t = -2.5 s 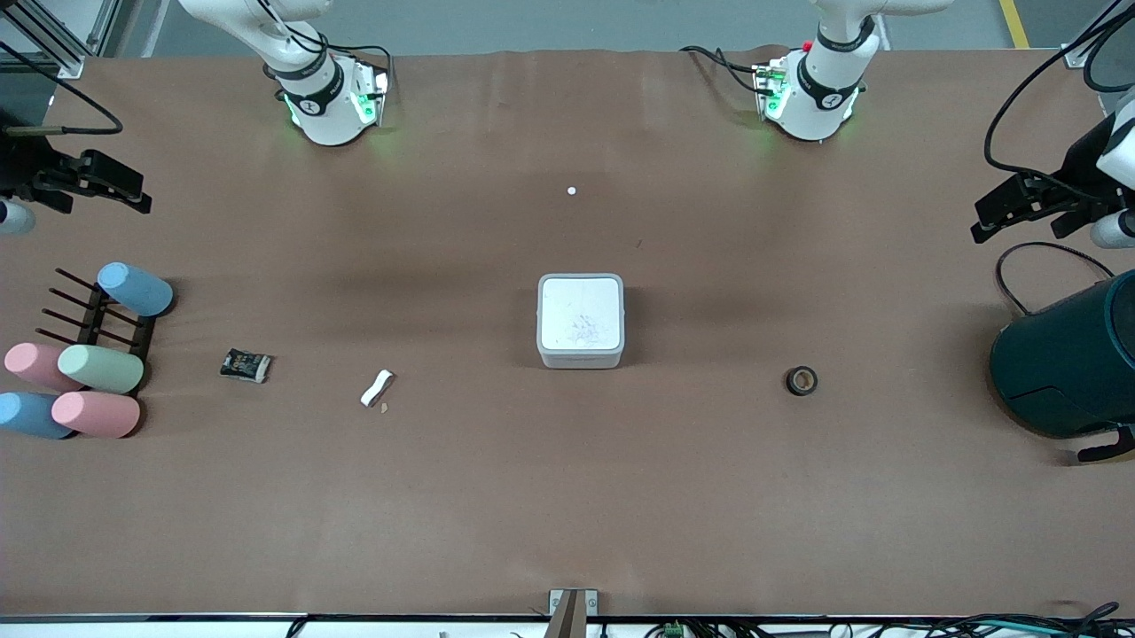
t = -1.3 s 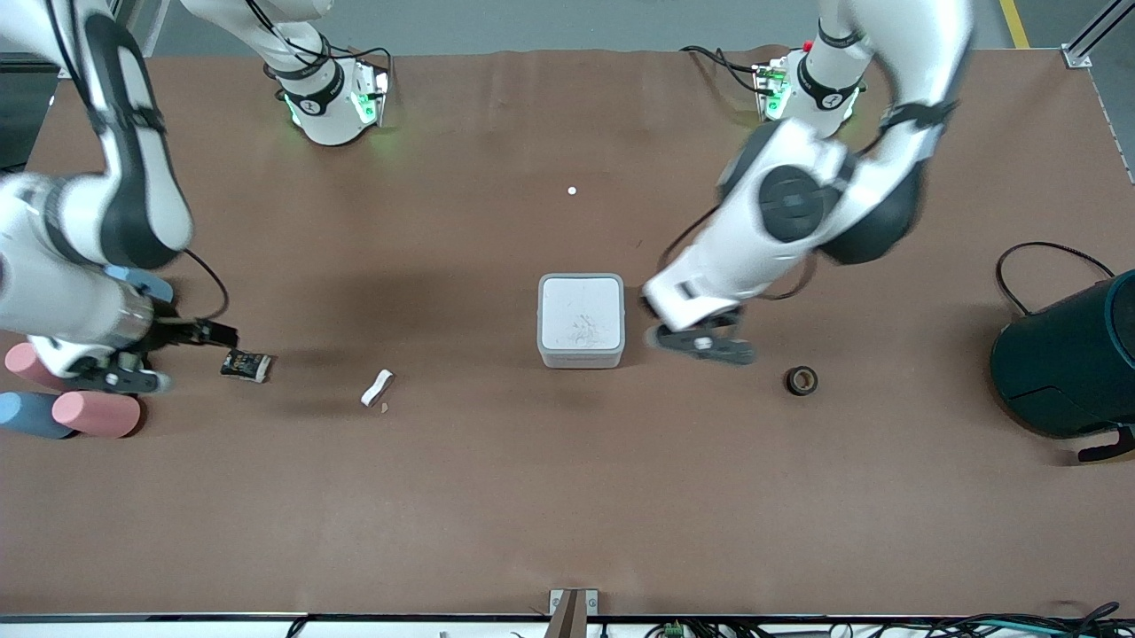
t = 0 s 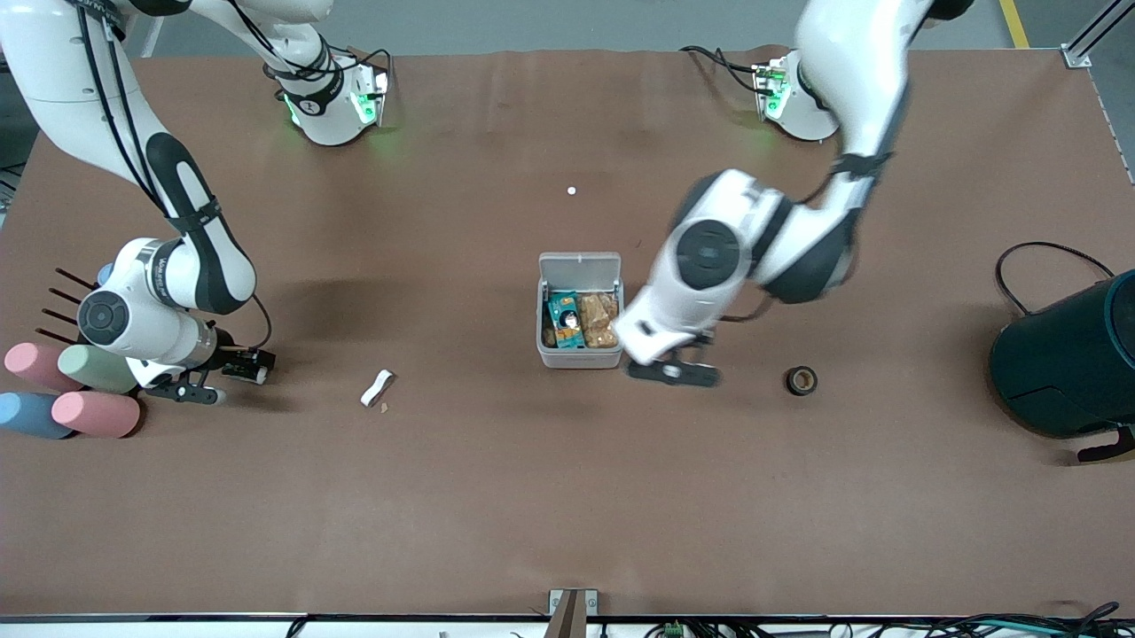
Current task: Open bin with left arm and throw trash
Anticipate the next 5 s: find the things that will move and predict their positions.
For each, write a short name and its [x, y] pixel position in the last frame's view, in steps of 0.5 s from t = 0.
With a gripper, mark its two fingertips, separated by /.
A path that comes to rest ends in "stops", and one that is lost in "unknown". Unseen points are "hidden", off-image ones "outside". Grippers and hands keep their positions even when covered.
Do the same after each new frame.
small black packet: [245, 365] [316, 364] [387, 363] [500, 336] [549, 320] [565, 319] [564, 324] stops
black tape roll: [802, 379] [802, 379] [802, 379] hidden hidden hidden hidden hidden hidden hidden [614, 317]
robot's left gripper: [660, 346]/[661, 346] [798, 398]/[826, 406] [793, 389]/[839, 406] [783, 381]/[825, 395] [780, 383]/[804, 390] [756, 381]/[780, 388] [682, 353]/[706, 356] [602, 316]/[626, 317] [595, 320]/[624, 320] [596, 331]/[647, 329] [708, 342]/[770, 332]
robot's right gripper: [230, 358]/[268, 364] [244, 361]/[271, 364] [364, 363]/[393, 369] [502, 328]/[531, 333] [547, 311]/[568, 312] [543, 306]/[580, 307] [530, 313]/[576, 315] [407, 358]/[450, 371] [365, 364]/[403, 382] [355, 375]/[388, 394] [373, 384]/[380, 389]

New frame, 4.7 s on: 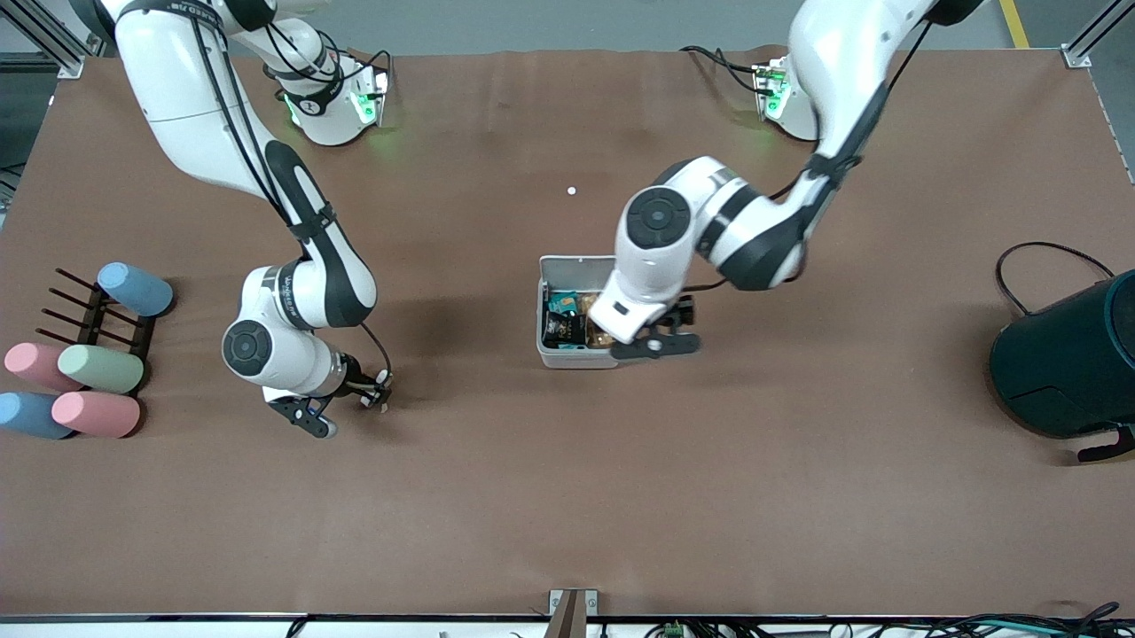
white wrapper scrap: [376, 386] [376, 386] hidden hidden hidden hidden hidden [564, 308] stops
robot's left gripper: [616, 334]/[669, 329] [760, 343]/[824, 334] [902, 275]/[976, 271] [977, 226]/[1054, 226] [972, 236]/[1051, 237] [979, 246]/[1057, 246] [992, 248]/[1070, 245] [1005, 249]/[1083, 246] [1001, 249]/[1079, 246] [983, 249]/[1061, 248] [985, 249]/[1062, 248]
robot's right gripper: [363, 379]/[385, 392] [374, 383]/[381, 388] [436, 359]/[444, 364] [554, 322]/[562, 326] [564, 314]/[571, 317] [562, 304]/[585, 313] [554, 300]/[589, 314] [513, 306]/[548, 324] [379, 287]/[417, 310] [192, 236]/[242, 247] [85, 221]/[152, 214]

